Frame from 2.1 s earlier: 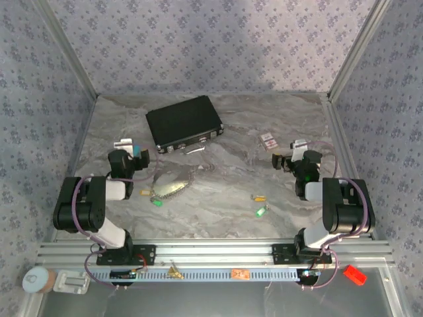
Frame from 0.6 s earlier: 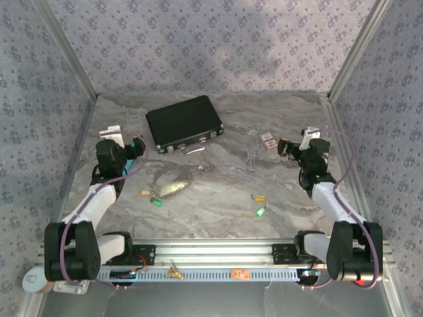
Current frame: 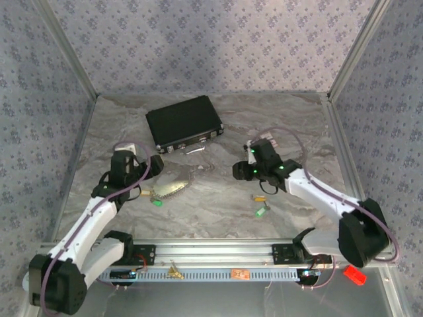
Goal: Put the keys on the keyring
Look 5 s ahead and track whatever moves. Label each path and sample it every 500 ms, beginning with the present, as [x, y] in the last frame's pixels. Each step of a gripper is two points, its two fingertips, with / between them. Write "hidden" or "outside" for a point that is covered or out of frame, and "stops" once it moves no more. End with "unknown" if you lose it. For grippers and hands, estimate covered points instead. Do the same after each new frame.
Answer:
large metal keyring holder with tags: [172, 184] [172, 184] [172, 184] [172, 184] [172, 184] [172, 184] [173, 185] [185, 186] [198, 186] hidden hidden
robot's left gripper: [141, 167]/[158, 160] [142, 188]/[157, 180] [144, 195]/[155, 188] [145, 199]/[154, 192] [139, 194]/[149, 186] [139, 194]/[149, 186] [138, 193]/[148, 185] [139, 193]/[148, 185] [142, 189]/[152, 182] stops
robot's right gripper: [235, 171]/[246, 170] [201, 166]/[209, 161] [188, 174]/[194, 169] [183, 179]/[192, 175] [178, 180]/[188, 176] [181, 185]/[189, 182] [187, 186]/[187, 186] [209, 186]/[210, 186] [205, 188]/[212, 184] [188, 196]/[193, 193] [191, 199]/[198, 195]

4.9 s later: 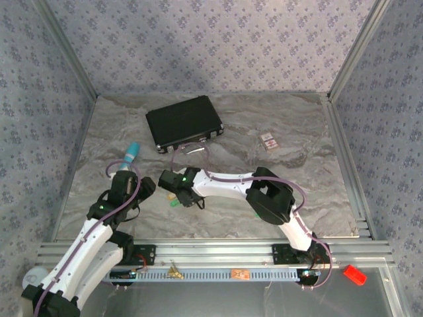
robot's left gripper: [141, 190]/[151, 183] [141, 190]/[151, 183] [140, 190]/[150, 183] [140, 190]/[150, 183] [140, 190]/[150, 183] [140, 190]/[150, 183] [140, 190]/[150, 183] [140, 190]/[150, 183] [140, 190]/[149, 183] [139, 187]/[149, 181] [160, 169]/[170, 169]
robot's right gripper: [191, 198]/[198, 194] [191, 200]/[199, 195] [199, 196]/[206, 191] [200, 194]/[208, 190] [191, 199]/[198, 195] [194, 201]/[199, 197] [197, 198]/[201, 195] [197, 198]/[200, 195] [199, 198]/[201, 197] [201, 193]/[201, 193] [212, 188]/[212, 188]

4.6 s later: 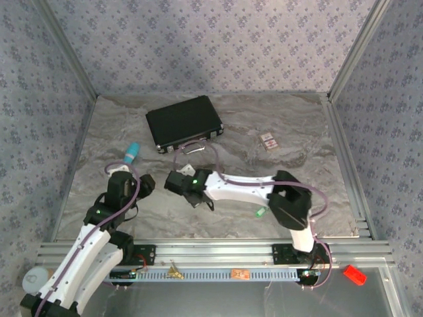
robot's left gripper: [140, 184]/[150, 179] [166, 168]/[175, 171] [192, 179]/[194, 183] [202, 191]/[203, 196] [204, 194]/[204, 198] [204, 195]/[204, 199] [203, 196]/[203, 196] [204, 196]/[204, 196] [204, 192]/[204, 197] [204, 195]/[204, 195] [202, 188]/[202, 188]
robot's right gripper: [201, 190]/[201, 190] [214, 188]/[214, 188] [211, 187]/[211, 187] [210, 193]/[210, 193] [207, 197]/[207, 197] [206, 197]/[206, 197] [206, 197]/[206, 197] [208, 198]/[208, 194] [208, 197]/[208, 197] [207, 198]/[208, 192] [215, 194]/[217, 187]

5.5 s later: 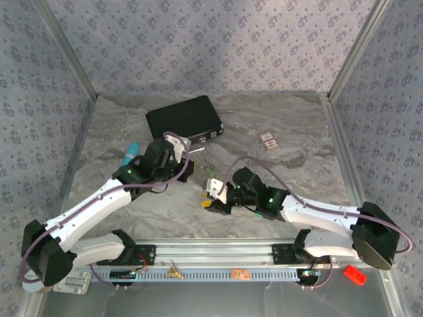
large metal keyring holder with tags: [204, 176] [190, 181] [187, 186] [181, 190] [184, 191] [184, 194] [182, 195] [185, 199] [187, 201] [189, 203] [192, 206]
robot's left gripper: [194, 165]/[194, 165] [187, 174]/[187, 174] [187, 184]/[187, 184] [189, 184]/[189, 184] [191, 185]/[191, 185] [192, 186]/[192, 186] [179, 183]/[187, 170] [166, 162]/[178, 169] [186, 181]/[189, 191] [192, 188]/[192, 194] [194, 191]/[194, 191]
robot's right gripper: [201, 203]/[202, 196] [190, 200]/[192, 193] [198, 194]/[199, 189] [197, 195]/[199, 189] [195, 192]/[197, 185] [191, 188]/[193, 183] [191, 186]/[191, 185] [194, 186]/[194, 186] [195, 189]/[195, 189] [195, 192]/[195, 191] [196, 193]/[196, 189]

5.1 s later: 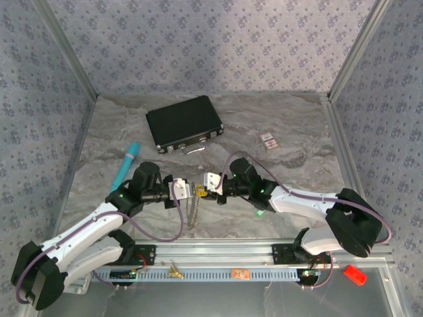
key with yellow tag: hidden hidden hidden hidden [258, 197] hidden [258, 197] [258, 197] [258, 197] hidden [232, 202]
robot's right gripper: [197, 192]/[197, 188] [197, 190]/[197, 190] [196, 191]/[196, 191] [204, 189]/[205, 180] [250, 187]/[257, 187] [254, 198]/[263, 198] [251, 197]/[256, 196] [253, 197]/[255, 197] [246, 190]/[246, 190] [238, 198]/[239, 198] [231, 196]/[231, 195]

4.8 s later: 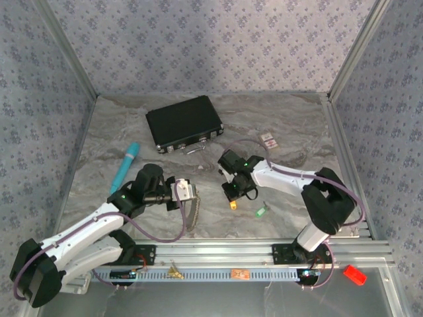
large metal keyring holder with tags: [192, 209] [192, 209] [192, 209] [192, 209] [192, 209] [192, 209] [192, 209] [193, 208] [195, 206] [197, 202] [198, 199]
key with yellow tag: [233, 203] [232, 202] [232, 201] [232, 201] [232, 201] [233, 201] [233, 201] [230, 199] [224, 192] [208, 192] [202, 190]
robot's right gripper: [232, 196]/[232, 195] [228, 196]/[231, 195] [229, 194]/[231, 194] [229, 194]/[230, 194] [229, 195]/[231, 194] [230, 195]/[231, 195] [230, 195]/[231, 194] [231, 195]/[231, 195] [223, 184]/[223, 184] [209, 187]/[209, 187] [200, 189]/[200, 189]

